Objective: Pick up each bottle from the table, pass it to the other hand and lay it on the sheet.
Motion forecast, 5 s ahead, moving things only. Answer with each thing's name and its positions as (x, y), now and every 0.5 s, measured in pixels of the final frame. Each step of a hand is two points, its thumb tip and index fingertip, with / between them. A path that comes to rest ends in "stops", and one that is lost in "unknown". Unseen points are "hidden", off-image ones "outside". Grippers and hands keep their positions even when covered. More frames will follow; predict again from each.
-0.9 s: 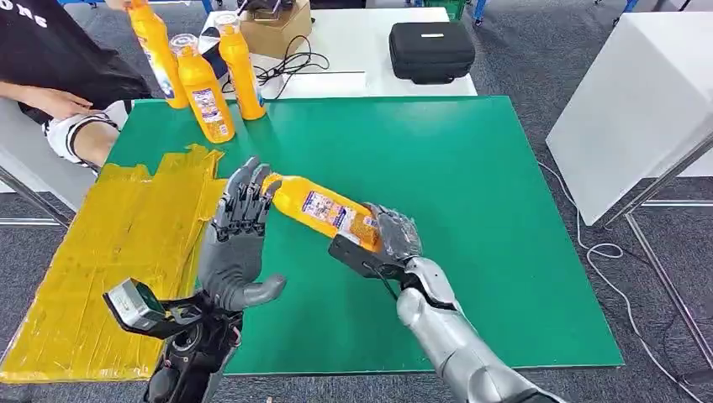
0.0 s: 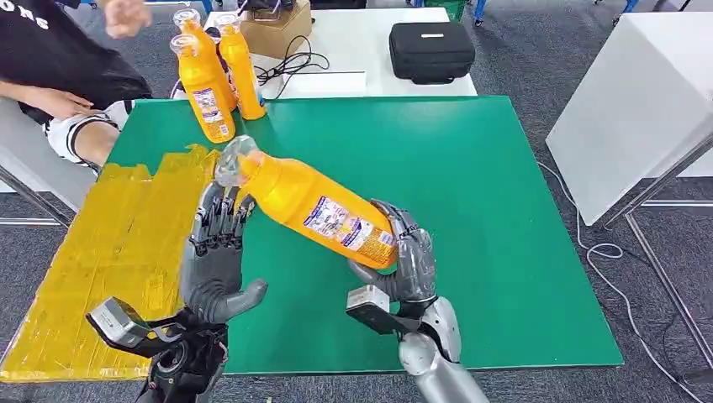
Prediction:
orange juice bottle: (311, 208) (282, 233) (277, 243) (273, 253) (269, 263) (266, 262) (264, 261) (257, 245) (249, 225) (229, 223) (206, 225)
left robot hand: (264, 285)/(251, 198) (267, 289)/(246, 186) (271, 290)/(254, 193) (274, 291)/(261, 200) (277, 292)/(269, 207) (273, 286)/(272, 217) (269, 280)/(275, 226) (271, 263)/(281, 216) (274, 244)/(289, 201) (259, 239)/(274, 199) (239, 237)/(253, 199)
right robot hand: (350, 262)/(372, 201) (334, 283)/(348, 217) (327, 292)/(337, 227) (319, 301)/(327, 237) (312, 311)/(316, 247) (311, 311)/(319, 239) (311, 311)/(321, 230) (323, 315)/(343, 225) (338, 320)/(370, 220) (338, 321)/(370, 219) (334, 321)/(363, 219)
human hand on the right: (133, 14)/(147, 17) (76, 120)/(82, 140) (76, 119)/(83, 140) (76, 119)/(84, 140) (77, 118)/(85, 139) (77, 118)/(85, 139) (77, 118)/(85, 139) (105, 99)/(114, 113) (140, 76)/(151, 80) (155, 76)/(166, 77) (164, 81)/(176, 81)

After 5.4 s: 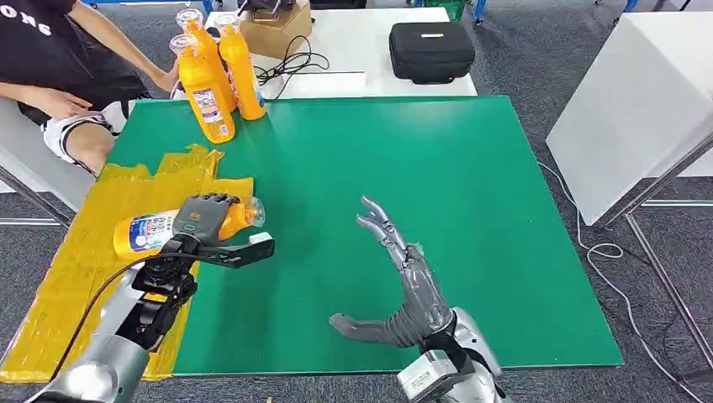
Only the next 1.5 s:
left robot hand: (224, 235)/(236, 199) (222, 234)/(224, 198) (230, 227)/(227, 181) (242, 218)/(236, 158)
human hand on the left: (90, 105)/(89, 114) (91, 106)/(94, 114) (85, 106)/(88, 115) (76, 105)/(78, 115)
human hand on the right: (172, 86)/(184, 85) (172, 86)/(184, 83) (130, 95)/(141, 96) (76, 108)/(85, 115)

